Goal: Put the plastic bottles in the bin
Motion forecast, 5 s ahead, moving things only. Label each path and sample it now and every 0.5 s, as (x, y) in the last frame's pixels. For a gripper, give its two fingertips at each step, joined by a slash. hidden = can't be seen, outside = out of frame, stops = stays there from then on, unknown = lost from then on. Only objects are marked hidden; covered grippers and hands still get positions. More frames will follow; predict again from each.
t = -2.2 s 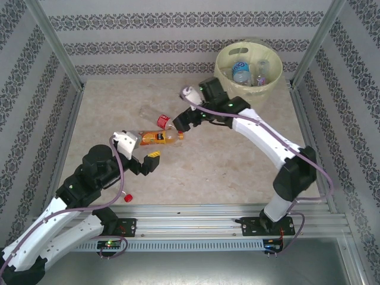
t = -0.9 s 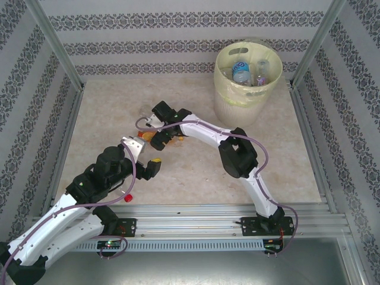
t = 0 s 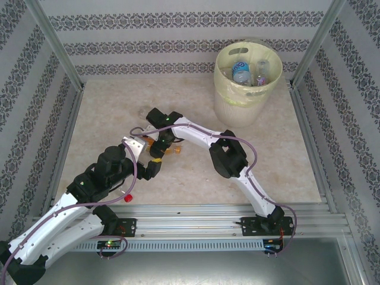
orange-label bottle: (158, 145) (165, 131) (172, 117) (189, 96) (220, 67) (243, 52) (254, 59) (259, 67) (258, 73) (255, 75) (255, 75)
robot's left gripper: (139, 147)/(159, 159) (141, 147)/(160, 160) (155, 140)/(172, 155) (174, 119)/(190, 133) (187, 113)/(201, 127) (186, 114)/(200, 129) (186, 117)/(200, 132) (184, 118)/(199, 133) (179, 115)/(196, 130) (168, 119)/(187, 129) (149, 127)/(169, 125)
robot's right gripper: (157, 155)/(165, 143) (158, 155)/(164, 147) (167, 133)/(175, 127) (184, 110)/(193, 104) (213, 75)/(226, 71) (237, 57)/(250, 56) (249, 63)/(264, 65) (251, 65)/(270, 68) (253, 69)/(275, 73) (240, 104)/(259, 105) (229, 131)/(246, 131)

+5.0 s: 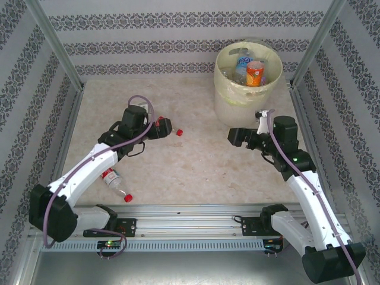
clear cola bottle with red label: (159, 121) (159, 122) (159, 123) (164, 121) (174, 118) (183, 115) (189, 115) (192, 117) (198, 115) (217, 98) (236, 82)
robot's left gripper: (148, 128)/(168, 125) (142, 135)/(156, 122) (149, 129)/(160, 115) (153, 126)/(160, 116) (161, 124)/(168, 116) (177, 113)/(182, 108) (189, 119)/(192, 115) (193, 118)/(195, 115) (193, 117)/(196, 114) (190, 113)/(194, 113) (180, 112)/(191, 121)
robot's right gripper: (229, 131)/(246, 132) (224, 140)/(240, 139) (224, 140)/(239, 139) (224, 140)/(240, 140) (215, 145)/(230, 143) (198, 144)/(212, 142) (193, 133)/(207, 135) (190, 128)/(202, 131) (190, 126)/(199, 128) (202, 124)/(210, 126) (229, 96)/(239, 96)

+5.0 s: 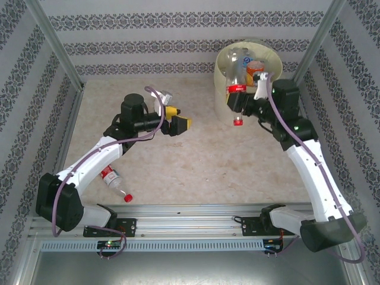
clear cola bottle with red label: (236, 82) (237, 51) (236, 61) (239, 66) stops
water bottle with red cap: (113, 180) (113, 180) (113, 180) (113, 180) (113, 180) (113, 180) (113, 180) (113, 180) (116, 178) (128, 169) (157, 149)
robot's left gripper: (181, 112)/(191, 121) (177, 115)/(191, 127) (176, 115)/(190, 127) (176, 115)/(190, 128) (172, 113)/(187, 124) (133, 128)/(156, 128) (108, 161)/(131, 155) (101, 181)/(121, 170) (109, 180)/(124, 170) (119, 172)/(129, 165) (155, 147)/(163, 144)
robot's right gripper: (228, 96)/(239, 97) (231, 65)/(244, 65) (233, 71)/(247, 70) (235, 72)/(253, 69) (235, 73)/(254, 70) (232, 96)/(250, 94) (209, 126)/(224, 122) (205, 133)/(218, 130) (204, 135)/(217, 131) (204, 138)/(218, 136) (196, 137)/(207, 139)

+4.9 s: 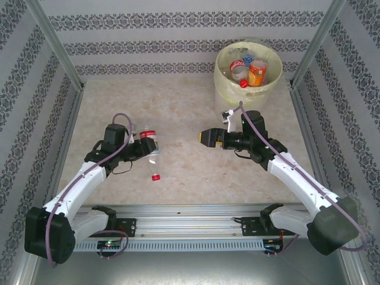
water bottle with red cap: (151, 150) (182, 146) (197, 142) (212, 137) (227, 132) (267, 106) (286, 75) (286, 53) (281, 59) (275, 65) (278, 64)
robot's left gripper: (147, 150)/(156, 146) (179, 143)/(186, 144) (191, 144)/(197, 145) (192, 143)/(200, 146) (193, 127)/(204, 138) (196, 114)/(207, 130) (194, 120)/(205, 135) stops
robot's right gripper: (198, 137)/(210, 139) (188, 135)/(198, 136) (185, 130)/(196, 132) (189, 129)/(197, 130) (225, 113)/(234, 114) (266, 90)/(281, 92) (289, 54)/(307, 56) (289, 26)/(305, 30) (281, 29)/(294, 35) (275, 51)/(288, 61) (280, 51)/(299, 63)

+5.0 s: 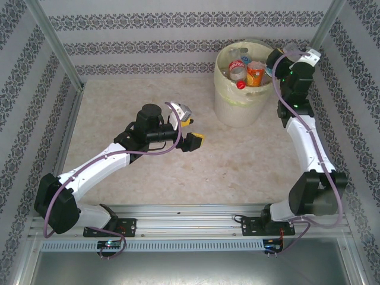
robot's left gripper: (193, 121)/(204, 137) (192, 120)/(204, 136) (181, 114)/(197, 129) (146, 128)/(167, 136) (117, 137)/(140, 138) (112, 140)/(134, 141) (114, 136)/(135, 137) (111, 135)/(131, 135) (113, 132)/(133, 133) stops
robot's right gripper: (279, 51)/(299, 63) (278, 70)/(301, 78) (266, 113)/(288, 118) (258, 136)/(278, 141) (246, 135)/(268, 136) (248, 131)/(269, 132) (249, 128)/(269, 130) (249, 128)/(269, 130) (246, 133)/(266, 133) (244, 128)/(264, 128) (244, 128)/(264, 128)

